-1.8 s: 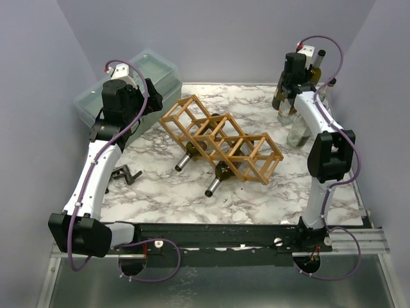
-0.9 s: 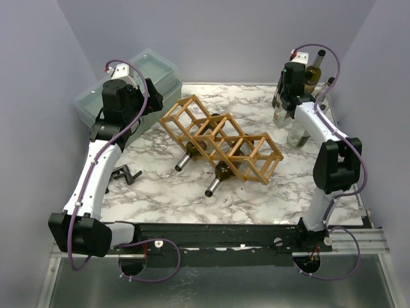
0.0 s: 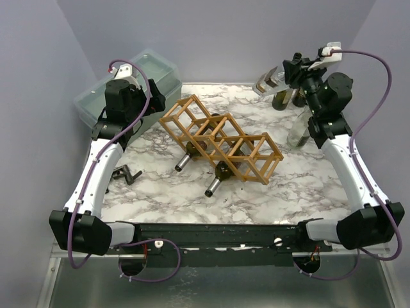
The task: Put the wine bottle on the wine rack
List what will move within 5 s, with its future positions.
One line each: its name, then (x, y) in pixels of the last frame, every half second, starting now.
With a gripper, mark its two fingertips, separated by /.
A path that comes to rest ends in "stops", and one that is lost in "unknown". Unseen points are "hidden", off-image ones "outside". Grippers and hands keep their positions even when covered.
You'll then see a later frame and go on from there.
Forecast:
clear square glass bottle: (274, 80) (246, 109) (217, 135) (194, 164) (190, 164) (189, 160) (191, 161) (193, 162) (196, 159) (205, 151) (209, 147)
robot's left gripper: (142, 102)/(165, 97) (143, 102)/(166, 98) (142, 102)/(165, 98) (127, 100)/(151, 94) (108, 104)/(132, 94) (104, 105)/(127, 94) (102, 105)/(125, 93) (104, 104)/(127, 93) (106, 104)/(129, 93) stops
robot's right gripper: (285, 60)/(292, 60) (263, 65)/(267, 61) (199, 97)/(201, 91) (162, 149)/(164, 141) (148, 164)/(150, 157) (146, 166)/(147, 160) (147, 167)/(148, 162) (154, 173)/(154, 168) (159, 171)/(158, 166) (167, 164)/(166, 160) (171, 161)/(170, 158)

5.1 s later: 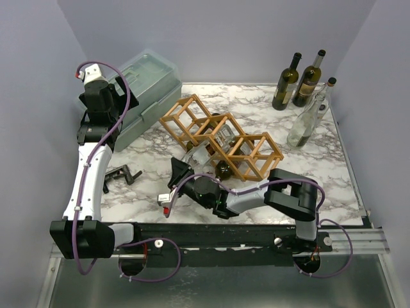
robot's left gripper: (108, 104)/(131, 93) (108, 104)/(131, 93) (108, 104)/(131, 93) (108, 104)/(131, 93) (109, 104)/(132, 93) (111, 103)/(134, 93) (117, 104)/(139, 94) (126, 103)/(149, 95) stops
robot's right gripper: (172, 162)/(171, 158) (175, 156)/(174, 153) (179, 155)/(178, 151) (182, 163)/(180, 150) (184, 173)/(181, 154) (195, 179)/(193, 154) (210, 155)/(226, 128) (239, 122)/(267, 109) (275, 90)/(303, 91) (270, 62)/(292, 71) (275, 67)/(295, 77)

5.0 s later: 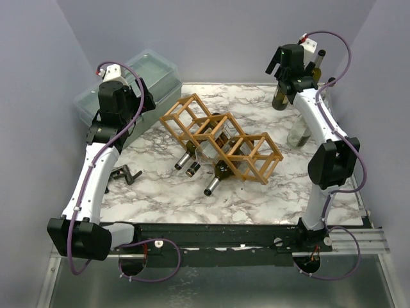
green wine bottle with black neck: (286, 85) (286, 85) (286, 85) (284, 85) (273, 88) (268, 87) (263, 81) (232, 103) (193, 141) (161, 162) (155, 169)
robot's right gripper: (275, 67)/(295, 77) (281, 65)/(300, 74) (285, 60)/(302, 67) (289, 64)/(296, 67) (279, 70)/(285, 70) (277, 61)/(284, 61) (274, 67)/(280, 65) (257, 78)/(260, 73) (208, 122)/(208, 114) (154, 158)/(155, 149) (137, 183)/(137, 176)

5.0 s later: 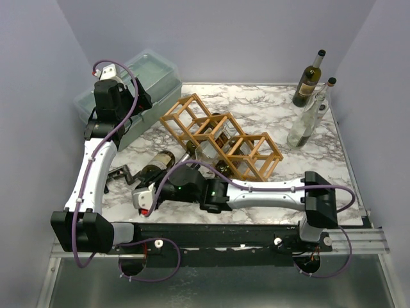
clear square glass bottle: (215, 142) (215, 142) (215, 142) (215, 142) (214, 140) (214, 139) (214, 139) (214, 139) (215, 139) (217, 137) (220, 134)
green wine bottle with black neck: (155, 169) (156, 158) (157, 154) (159, 146) (162, 141) (165, 138) (170, 133) (178, 125) (184, 118) (188, 116) (188, 116)
robot's right gripper: (137, 183)/(137, 176) (135, 179)/(133, 173) (137, 176)/(135, 171) (138, 167)/(136, 162) (141, 160)/(139, 155) (142, 156)/(140, 151) (145, 148)/(144, 144) (153, 138)/(151, 134) (159, 134)/(157, 130) (163, 129)/(161, 125) (166, 129)/(164, 123)

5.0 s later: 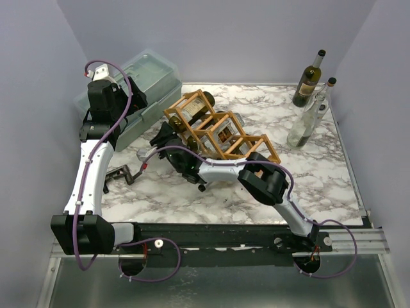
clear square glass bottle: (220, 134) (220, 134) (220, 134) (220, 134) (220, 134) (220, 134) (220, 134) (220, 135) (215, 139) stops
robot's right gripper: (166, 129)/(164, 123) (163, 141)/(159, 127) (160, 149)/(158, 130) (156, 161)/(160, 137) (178, 159)/(184, 136) (191, 170)/(190, 149) (189, 168)/(187, 156) (188, 166)/(187, 157) (183, 171)/(182, 162) (185, 180)/(183, 156) (195, 145)/(211, 118)

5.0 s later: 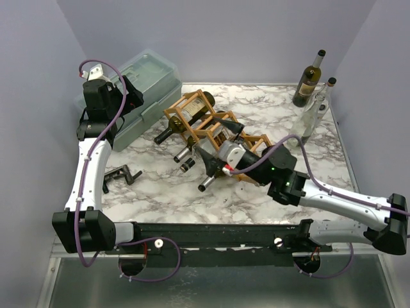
olive wine bottle with tan label: (308, 81) (308, 81) (308, 81) (308, 81) (308, 81) (308, 81) (308, 81) (308, 81) (307, 81) (298, 78) (286, 70)
robot's left gripper: (121, 103)/(141, 93) (122, 103)/(142, 93) (122, 103)/(142, 94) (124, 104)/(143, 94) (136, 110)/(153, 100) (139, 107)/(156, 99) (141, 105)/(158, 97) (142, 108)/(159, 100) stops
robot's right gripper: (195, 145)/(211, 118) (226, 101)/(257, 85) (268, 47)/(302, 44) (295, 36)/(322, 43) (312, 57)/(333, 66) (311, 53)/(333, 59) (311, 53)/(329, 57) (310, 56)/(325, 60) (314, 55)/(324, 57) (315, 55)/(321, 56) (296, 44)/(302, 45)

